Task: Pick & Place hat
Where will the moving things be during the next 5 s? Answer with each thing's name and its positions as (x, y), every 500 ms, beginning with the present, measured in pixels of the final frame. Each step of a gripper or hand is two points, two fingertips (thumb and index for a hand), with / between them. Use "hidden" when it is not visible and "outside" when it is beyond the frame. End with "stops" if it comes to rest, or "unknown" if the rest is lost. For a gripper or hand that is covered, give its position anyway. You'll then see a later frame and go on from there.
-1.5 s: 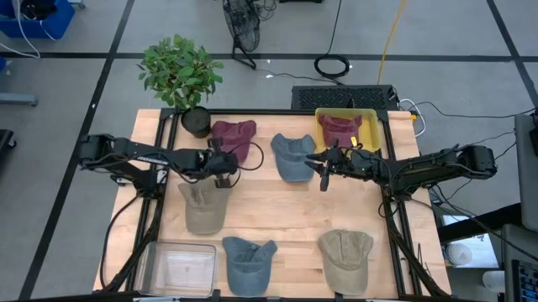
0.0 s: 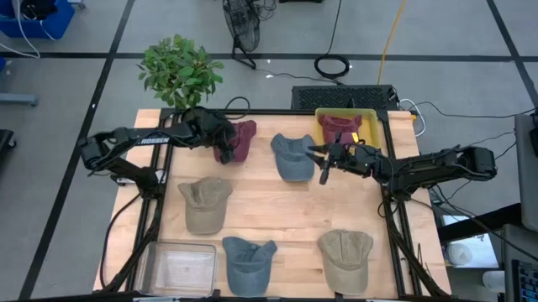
maroon cap: (234, 141) (235, 141) (236, 142) (236, 142) (238, 141) (240, 141) (244, 141) (258, 152) (268, 160) (280, 171) (289, 181)
robot's left gripper: (232, 136)/(236, 147) (229, 127)/(234, 138) (233, 128)/(238, 138) (233, 133)/(237, 144) (236, 133)/(239, 144) (237, 140)/(237, 141) (242, 140)/(242, 141) (256, 151)/(256, 152) (262, 159)/(262, 160) (277, 170)/(277, 170) (290, 182)/(290, 184)
robot's right gripper: (305, 151)/(307, 147) (308, 142)/(310, 138) (307, 145)/(309, 141) (307, 145)/(309, 141) (307, 145)/(309, 141) (307, 145)/(309, 141) (307, 144)/(309, 140) (308, 144)/(309, 140) (301, 160)/(302, 155) (299, 168)/(299, 163) (298, 180)/(299, 170)

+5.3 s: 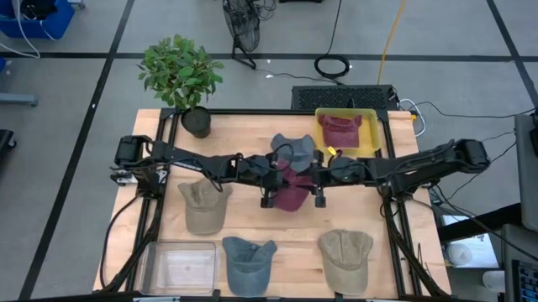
maroon cap: (290, 185) (289, 185) (289, 186) (289, 188) (289, 187) (298, 177) (316, 155) (325, 145) (332, 138) stops
robot's left gripper: (290, 184)/(290, 185) (290, 184)/(290, 185) (290, 185)/(290, 186) (290, 186)/(290, 188) (290, 186)/(290, 187) (287, 181)/(286, 185) (269, 168)/(268, 174) (262, 161)/(262, 167) stops
robot's right gripper: (296, 184)/(296, 176) (291, 190)/(291, 181) (291, 188)/(291, 180) (292, 186)/(291, 181) (294, 186)/(294, 185) (297, 177)/(297, 177) (322, 154)/(322, 154) (334, 137)/(334, 137) (338, 134)/(338, 134) (342, 128)/(342, 127) (338, 122)/(343, 115)

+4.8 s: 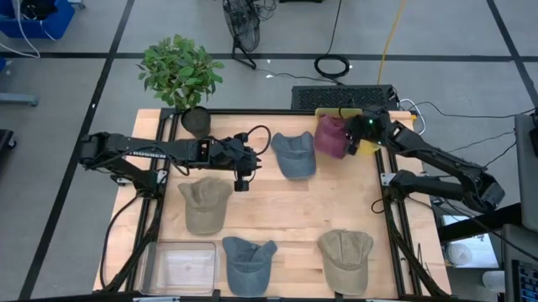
robot's right gripper: (342, 127)/(345, 122) (325, 141)/(330, 131) (320, 164)/(324, 155) (319, 168)/(323, 157) (323, 159)/(328, 150) (320, 161)/(326, 152) (323, 163)/(328, 153) (328, 154)/(334, 146) (330, 150)/(333, 146) (343, 140)/(343, 140) (345, 140)/(345, 140)

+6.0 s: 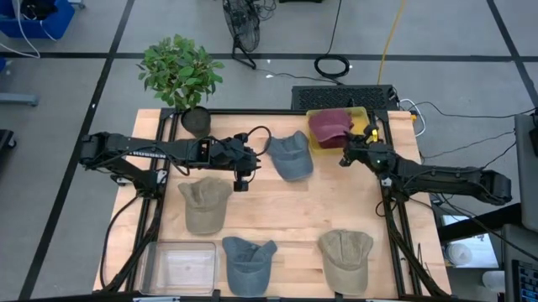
hand on the left: outside outside outside outside outside outside outside outside outside (222, 43)/(228, 47) (122, 34)/(129, 37)
robot's right gripper: (343, 131)/(344, 131) (344, 137)/(345, 136) (337, 144)/(342, 136) (331, 147)/(337, 141) (336, 129)/(337, 129) (334, 137)/(334, 137) (332, 139)/(332, 139) (335, 141)/(335, 141) (338, 138)/(338, 138) (344, 140)/(344, 140) (340, 132)/(340, 131)

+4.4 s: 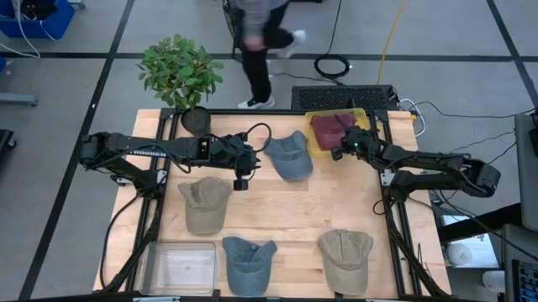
hand on the left: (247, 45)/(253, 49) (122, 34)/(129, 37) outside outside outside outside outside outside outside outside outside
robot's right gripper: (343, 139)/(343, 139) (341, 133)/(341, 133) (325, 141)/(325, 141) (314, 159)/(314, 159) (318, 152)/(318, 152) (322, 146)/(322, 146) (323, 146)/(323, 146) (318, 146)/(318, 146) (309, 154)/(309, 154) (306, 152)/(306, 152) (302, 159)/(303, 159)

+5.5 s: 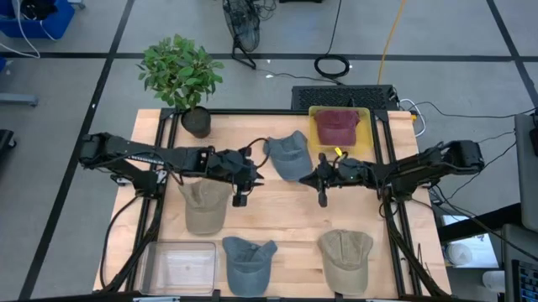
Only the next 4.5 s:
robot's left gripper: (265, 179)/(264, 184) (265, 187)/(264, 192) (263, 191)/(263, 197) stops
robot's right gripper: (298, 180)/(298, 180) (305, 179)/(305, 177) (303, 184)/(305, 176) (302, 187)/(303, 180) (304, 186)/(305, 179) (307, 187)/(308, 180) (307, 183)/(308, 177) (302, 182)/(305, 173) (304, 177)/(307, 168) (304, 178)/(307, 170)

